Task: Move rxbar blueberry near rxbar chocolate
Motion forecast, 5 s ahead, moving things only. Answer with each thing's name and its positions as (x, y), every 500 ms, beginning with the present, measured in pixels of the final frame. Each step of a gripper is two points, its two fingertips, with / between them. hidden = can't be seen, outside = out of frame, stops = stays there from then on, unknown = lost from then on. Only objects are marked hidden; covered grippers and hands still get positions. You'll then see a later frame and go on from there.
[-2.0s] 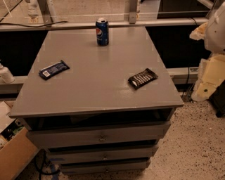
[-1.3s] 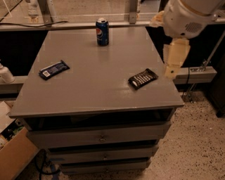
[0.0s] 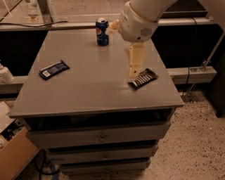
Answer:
robot gripper: (133, 78)/(108, 32) (110, 83)/(86, 40) (88, 89)/(65, 49) (73, 91)/(58, 51) (61, 88)/(51, 47) (59, 87)/(53, 49) (57, 87)/(54, 52) (56, 86)/(55, 54) (59, 77)/(58, 60) (61, 74)/(60, 65) (62, 73)/(60, 67)

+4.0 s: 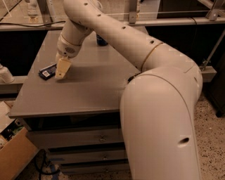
blue rxbar blueberry bar: (54, 70) (52, 71) (50, 72) (54, 70) (65, 62) (81, 55) (85, 54) (88, 57) (104, 57) (122, 57) (134, 63)
robot gripper: (59, 77)/(58, 60) (61, 74)/(60, 65) (62, 73)/(60, 67) (65, 70)/(64, 65) (76, 58)/(74, 54) (91, 51)/(89, 48) (95, 50)/(93, 47) (98, 53)/(96, 49) (114, 53)/(112, 50) (132, 53)/(130, 50) (144, 58)/(142, 55)

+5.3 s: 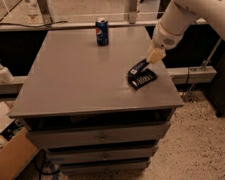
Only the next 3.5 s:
robot gripper: (150, 62)/(148, 59) (150, 63)/(147, 59) (148, 64)/(146, 60) (148, 73)/(147, 50) (149, 78)/(150, 40) (159, 70)/(165, 29) (168, 63)/(179, 18) (179, 60)/(194, 11)

